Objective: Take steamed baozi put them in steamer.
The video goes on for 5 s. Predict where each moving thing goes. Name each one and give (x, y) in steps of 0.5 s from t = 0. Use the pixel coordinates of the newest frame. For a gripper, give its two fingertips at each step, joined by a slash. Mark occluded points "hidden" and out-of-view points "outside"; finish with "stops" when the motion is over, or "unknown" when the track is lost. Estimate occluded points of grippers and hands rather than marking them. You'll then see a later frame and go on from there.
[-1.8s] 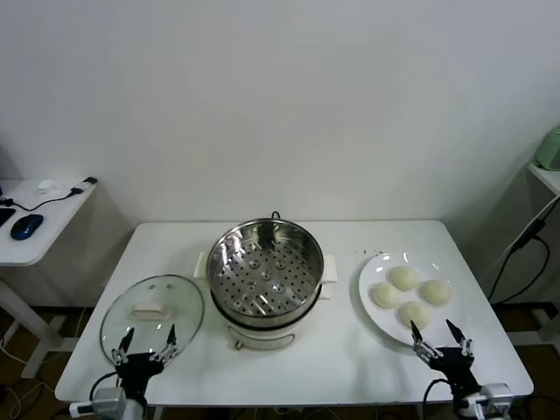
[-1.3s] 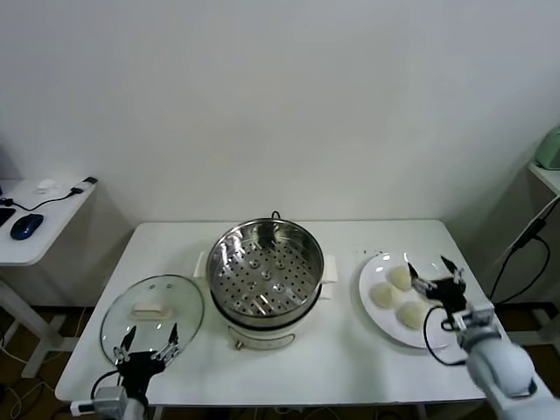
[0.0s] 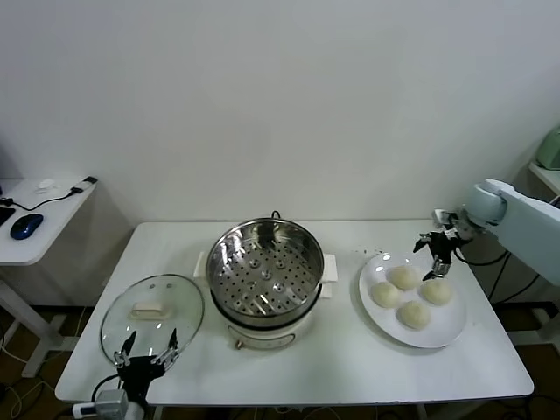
white baozi: (403, 278) (403, 278) (403, 278) (401, 264) (371, 236) (308, 223) (279, 241) (270, 247) stops
robot's right gripper: (414, 254)/(422, 282) (407, 265)/(414, 291) (406, 267)/(411, 291) (402, 261)/(408, 284) (362, 205)/(375, 229) (283, 224)/(312, 239) (263, 239)/(291, 245) (255, 242)/(285, 249) (257, 235)/(288, 243) (327, 207)/(353, 229) (393, 256)/(405, 286)

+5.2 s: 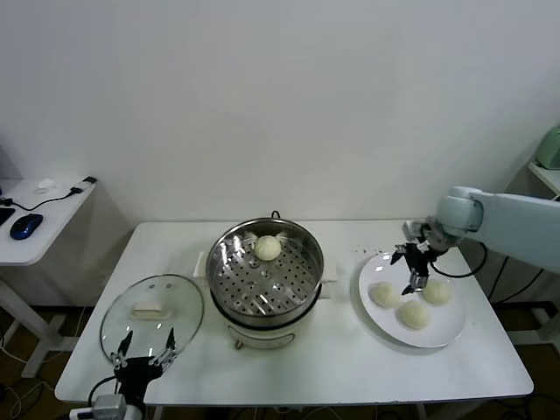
white baozi: (386, 295) (386, 295) (386, 295) (382, 278) (355, 240) (275, 234) (247, 260) (239, 270) stops
robot's right gripper: (394, 269)/(403, 299) (390, 281)/(395, 310) (387, 284)/(391, 309) (388, 273)/(393, 297) (348, 215)/(353, 241) (268, 231)/(271, 260) (251, 252)/(251, 279) (242, 258)/(242, 289) (274, 236)/(279, 267) (386, 246)/(396, 277) (421, 291)/(431, 323)

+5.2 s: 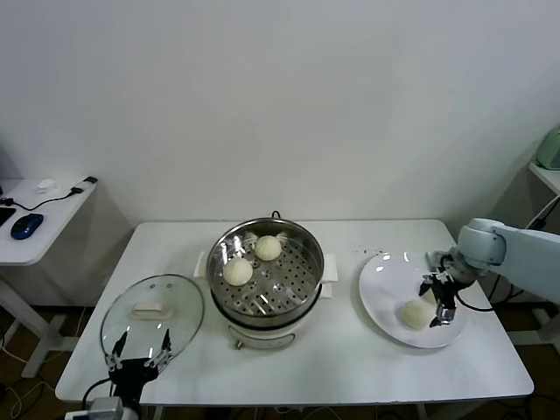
white baozi: (415, 315) (415, 314) (411, 300) (371, 250) (301, 256) (270, 292) (264, 300) stops
robot's right gripper: (423, 298)/(431, 329) (414, 301)/(421, 331) (411, 298)/(418, 322) (366, 225)/(378, 248) (274, 255)/(302, 269) (255, 295)/(284, 301) (247, 296)/(282, 302) (290, 246)/(325, 259) (401, 228)/(421, 255) (435, 265)/(447, 294) (435, 279)/(444, 307)

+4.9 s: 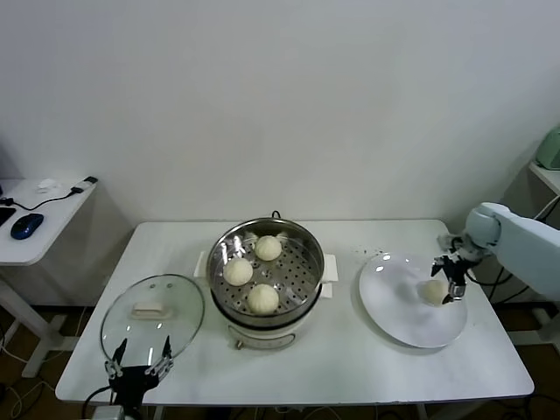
white baozi: (437, 292) (434, 286) (414, 249) (322, 221) (307, 247) (295, 268) stops
robot's left gripper: (125, 341)/(166, 337) (125, 340)/(166, 337) (128, 337)/(170, 334) (132, 334)/(173, 331) (131, 337)/(172, 333) (131, 336)/(172, 333) (131, 336)/(172, 333) (127, 327)/(168, 322) (120, 313)/(162, 310) (101, 300)/(145, 302) (116, 305)/(148, 317)
robot's right gripper: (435, 278)/(445, 305) (436, 282)/(443, 303) (411, 236)/(418, 258) (320, 213)/(328, 238) (298, 247)/(303, 272) (297, 257)/(301, 283) (292, 243)/(298, 273) (292, 153)/(282, 183) (387, 149)/(359, 167) (438, 226)/(406, 233) (435, 307)/(403, 309)

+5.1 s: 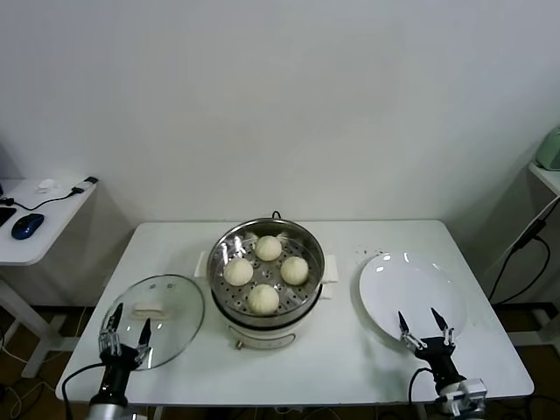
glass lid with white handle: (152, 322) (152, 322) (152, 322) (148, 317) (144, 312) (122, 288) (150, 269) (205, 265) (249, 261) (267, 263) (268, 267)
robot's left gripper: (120, 306)/(149, 319) (128, 303)/(144, 320) (135, 291)/(145, 309) (139, 294)/(143, 303) (138, 294)/(138, 296) (110, 270)/(112, 272) (130, 245)/(131, 247) (188, 242)/(189, 244) (237, 235)/(238, 237) (262, 237)/(263, 239) (258, 240)/(259, 242)
robot's right gripper: (435, 311)/(402, 313) (432, 319)/(398, 319) (431, 320)/(397, 321) (426, 318)/(392, 319) (424, 315)/(390, 316) (427, 312)/(392, 314) (428, 311)/(393, 313) (428, 317)/(392, 319) (430, 320)/(394, 321) (434, 322)/(398, 323) (437, 323)/(401, 324)

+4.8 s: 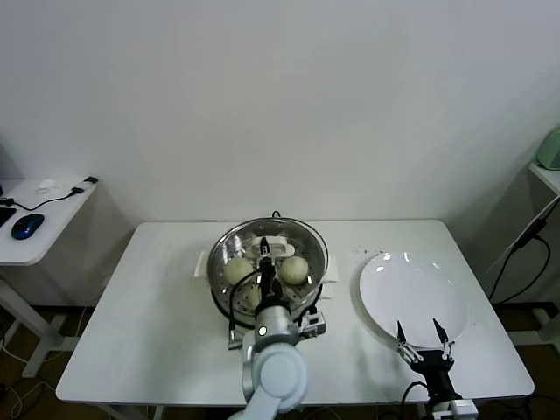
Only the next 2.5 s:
robot's left gripper: (263, 240)/(263, 242) (257, 242)/(257, 244) (259, 244)/(261, 252) (244, 235)/(254, 259) (164, 239)/(197, 258) (139, 285)/(177, 290)

